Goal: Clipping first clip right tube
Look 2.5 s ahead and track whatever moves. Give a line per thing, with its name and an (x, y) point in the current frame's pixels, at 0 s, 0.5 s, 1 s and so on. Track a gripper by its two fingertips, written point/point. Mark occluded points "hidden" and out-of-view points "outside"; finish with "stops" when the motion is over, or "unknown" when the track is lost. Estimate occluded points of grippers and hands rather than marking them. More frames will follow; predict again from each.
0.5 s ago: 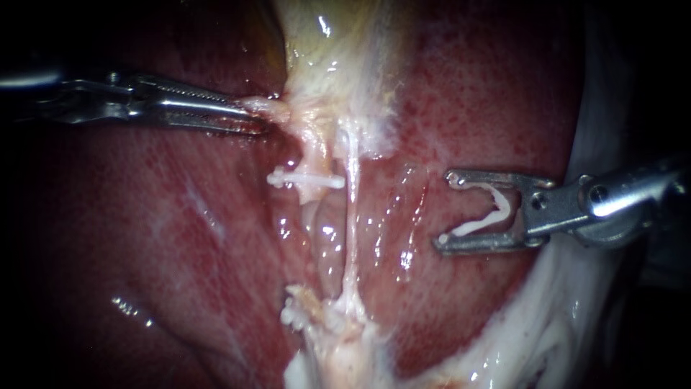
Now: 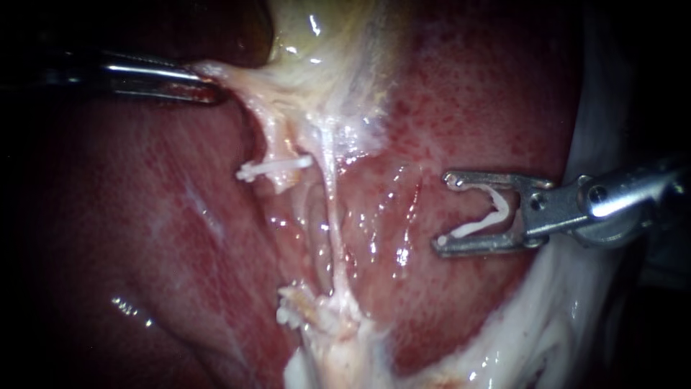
white open surgical clip: (477, 212) (417, 245) (374, 261) (347, 266) (334, 279) (330, 289)
right gripper: (445, 177)/(436, 245) (385, 213)/(377, 281) (346, 234)/(335, 298) (312, 244)/(305, 302) (295, 257)/(298, 312) (289, 271)/(298, 322)

